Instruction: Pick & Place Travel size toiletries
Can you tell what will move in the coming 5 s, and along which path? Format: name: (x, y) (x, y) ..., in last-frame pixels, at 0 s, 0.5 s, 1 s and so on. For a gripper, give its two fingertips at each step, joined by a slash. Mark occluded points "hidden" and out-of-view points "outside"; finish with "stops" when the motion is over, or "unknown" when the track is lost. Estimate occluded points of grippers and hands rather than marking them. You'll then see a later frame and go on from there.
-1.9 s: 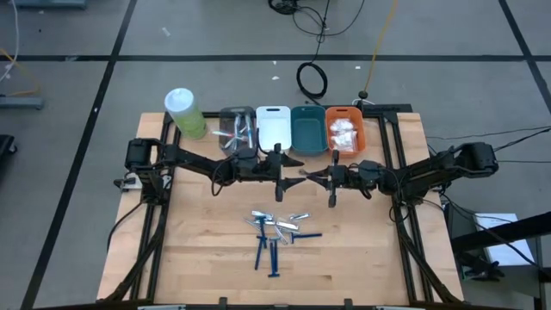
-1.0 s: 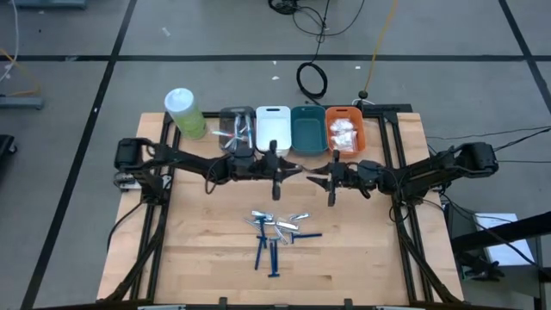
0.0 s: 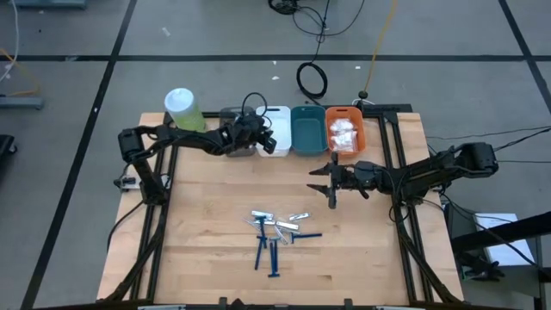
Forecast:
small silver nail clipper: (299, 216) (299, 216) (299, 216) (300, 216) (304, 198) (307, 181) (307, 181) (307, 181) (308, 181) (310, 183) (305, 175)
robot's left gripper: (268, 128)/(274, 132) (272, 128)/(283, 137) (292, 143)/(297, 157) (286, 158)/(288, 176) (286, 160)/(287, 178) (298, 164)/(299, 184) (304, 167)/(304, 187) (312, 170)/(312, 190) (312, 168)/(313, 189) (312, 172)/(312, 190) (312, 181)/(312, 183)
robot's right gripper: (306, 184)/(307, 174) (312, 211)/(310, 200) (305, 221)/(304, 211) (305, 219)/(304, 213) (304, 205)/(303, 202) (310, 183)/(310, 180) stops

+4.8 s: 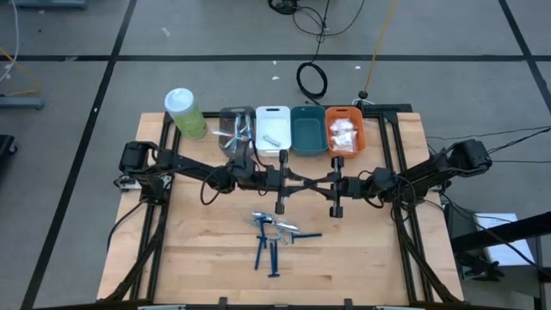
small silver nail clipper: (310, 183) (295, 159) (278, 132) hidden hidden hidden hidden (269, 143) stops
large silver nail clipper: (287, 226) (287, 226) (287, 226) (287, 226) (287, 226) (287, 226) (288, 224) (288, 222) (288, 220) (295, 184) (299, 184)
robot's left gripper: (312, 182)/(312, 185) (303, 163)/(303, 166) (278, 124)/(279, 126) (274, 129)/(278, 132) (273, 129)/(279, 134) (274, 130)/(280, 135) (284, 142)/(287, 151) (265, 149)/(269, 159) (265, 152)/(269, 161) (267, 152)/(272, 162) (287, 170)/(288, 180)
robot's right gripper: (310, 186)/(310, 183) (306, 179)/(311, 163) (310, 173)/(317, 157) (310, 173)/(317, 157) (304, 189)/(307, 173) (295, 227)/(293, 211) (296, 227)/(295, 212) (298, 226)/(296, 217) (296, 218)/(295, 216) (301, 187)/(301, 185) (305, 184)/(305, 182)

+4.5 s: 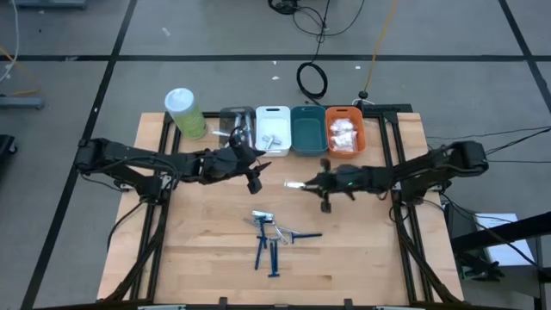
large silver nail clipper: (295, 184) (299, 184) (302, 184) (304, 185) (305, 186) (289, 160) (269, 134) hidden hidden hidden (269, 143)
robot's left gripper: (267, 152)/(272, 162) (287, 170)/(288, 180) (310, 184)/(309, 195) (310, 184)/(309, 195) (310, 185)/(310, 192) (308, 178)/(308, 181) (274, 133)/(275, 134) (270, 131)/(273, 134) (271, 132)/(278, 138) (268, 138)/(277, 148) (266, 148)/(273, 163)
robot's right gripper: (301, 187)/(301, 185) (305, 184)/(305, 182) (305, 187)/(305, 184) (306, 187)/(305, 185) (306, 188)/(306, 186) (304, 190)/(303, 182) (304, 193)/(304, 179) (304, 192)/(304, 178) (304, 192)/(304, 179) (304, 193)/(305, 180) (304, 203)/(303, 190)

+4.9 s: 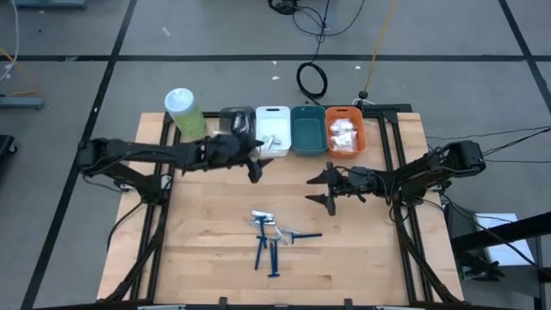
slim silver nail clipper: (289, 231) (288, 231) (287, 231) (284, 231) (281, 227) (295, 197) (306, 175) (309, 176) (309, 176) (309, 176) (293, 154)
robot's left gripper: (265, 143)/(273, 158) (269, 154)/(276, 169) (269, 154)/(276, 169) (269, 155)/(276, 168) (269, 155)/(277, 167) (271, 153)/(279, 166) (287, 159)/(291, 175) (306, 171)/(307, 188) (310, 172)/(311, 187) (310, 176)/(311, 178) (297, 154)/(297, 155)
robot's right gripper: (304, 196)/(305, 183) (294, 228)/(293, 214) (287, 236)/(287, 222) (298, 234)/(297, 223) (297, 229)/(297, 228) (297, 201)/(297, 200) (307, 178)/(307, 177) (310, 178)/(310, 178) (308, 181)/(308, 180) (308, 182)/(308, 180) (306, 189)/(307, 180)

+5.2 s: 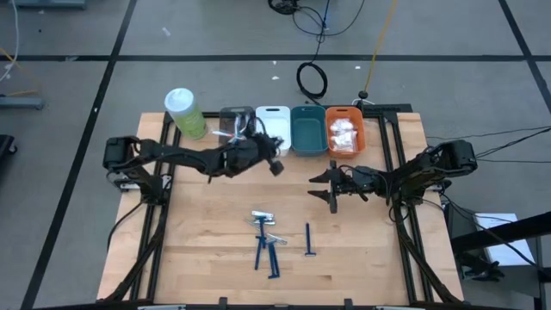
slim silver nail clipper: (282, 139) hidden hidden hidden (270, 141) stops
long silver nail clipper: (277, 238) (277, 238) (277, 238) (277, 238) (277, 238) (277, 238) (277, 238) (277, 239) (275, 241) (281, 233) (295, 213)
robot's left gripper: (282, 138)/(283, 139) (272, 128)/(273, 129) (271, 127)/(275, 130) (275, 133)/(284, 144) (268, 144)/(274, 160) (261, 139)/(270, 154) (266, 146)/(274, 161) (268, 150)/(275, 165) (267, 151)/(274, 166) (266, 152)/(273, 167) (265, 157)/(273, 171)
robot's right gripper: (307, 191)/(307, 181) (307, 189)/(307, 180) (307, 189)/(307, 180) (307, 189)/(307, 180) (294, 209)/(294, 199) (283, 239)/(281, 228) (285, 248)/(284, 237) (281, 243)/(281, 232) (281, 243)/(281, 232) (292, 240)/(292, 236) (303, 224)/(303, 222)

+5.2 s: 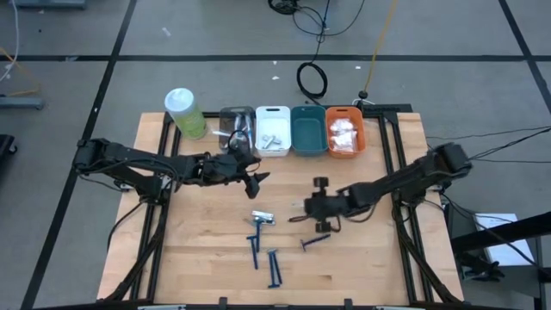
long silver nail clipper: (300, 205) (309, 199) (316, 194) (314, 195) (314, 195) (313, 193) (291, 163) (278, 145) hidden hidden hidden
robot's left gripper: (263, 160)/(270, 173) (286, 175)/(290, 190) (308, 185)/(309, 201) (314, 189)/(315, 207) (314, 191)/(314, 205) (313, 192)/(314, 194) (303, 175)/(303, 177) (275, 136)/(277, 136) (272, 132)/(278, 135) (281, 148)/(287, 156) (274, 180)/(276, 194)
robot's right gripper: (306, 205)/(306, 202) (309, 192)/(310, 189) (312, 197)/(312, 194) (311, 198)/(311, 195) (312, 198)/(311, 195) (311, 198)/(311, 195) (310, 197)/(313, 183) (310, 196)/(313, 182) (310, 196)/(313, 182) (310, 196)/(313, 182) (303, 204)/(306, 189)

